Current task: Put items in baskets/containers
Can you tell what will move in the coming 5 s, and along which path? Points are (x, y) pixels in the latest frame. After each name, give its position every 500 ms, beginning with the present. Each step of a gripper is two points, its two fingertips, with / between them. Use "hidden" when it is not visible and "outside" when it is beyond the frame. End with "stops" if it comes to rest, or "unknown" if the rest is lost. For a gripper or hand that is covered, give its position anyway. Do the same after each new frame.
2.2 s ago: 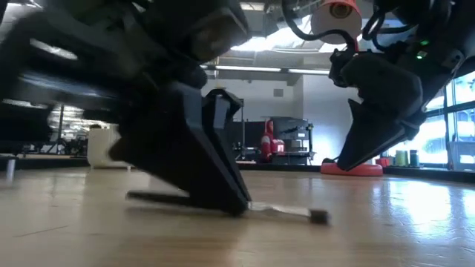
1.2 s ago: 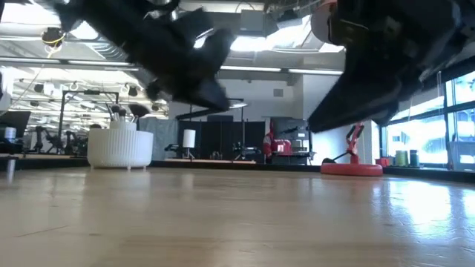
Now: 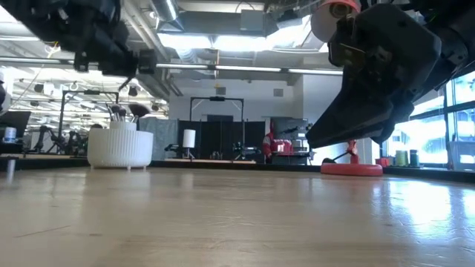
black-handled makeup brush: (132, 76) (128, 95) (127, 106) (125, 121) (124, 128) (122, 133) stops
robot's left gripper: (133, 74)/(135, 74) (128, 84)/(130, 84) (134, 91)/(136, 91) (139, 98)/(141, 98) (140, 98)/(142, 98) (140, 98)/(147, 98) (134, 70)/(143, 73) (139, 71)/(148, 73) (165, 37)/(168, 34) outside outside
robot's right gripper: (309, 139)/(311, 143) (310, 139)/(310, 143) (307, 140)/(308, 143) (308, 140)/(308, 143) (311, 140)/(311, 143) (312, 141)/(312, 143) (313, 141)/(312, 144) (312, 140)/(312, 143) (279, 114)/(280, 116) outside outside

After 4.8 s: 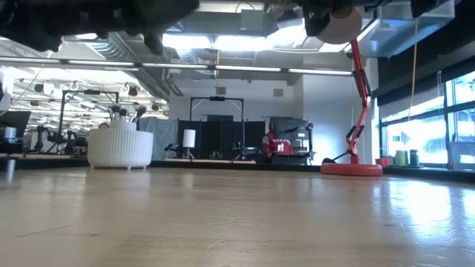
robot's left gripper: (198, 3)/(198, 3) outside (125, 14)/(125, 14) (115, 12)/(115, 12) (133, 29)/(133, 29) (164, 27)/(164, 27) outside outside (106, 5)/(106, 5) (110, 37)/(110, 37) (111, 37)/(111, 37)
robot's right gripper: outside outside (380, 13)/(379, 14) (397, 10)/(396, 11) (368, 19)/(368, 19) (312, 41)/(312, 42) outside outside outside (397, 48)/(396, 49) (393, 53)/(392, 54)

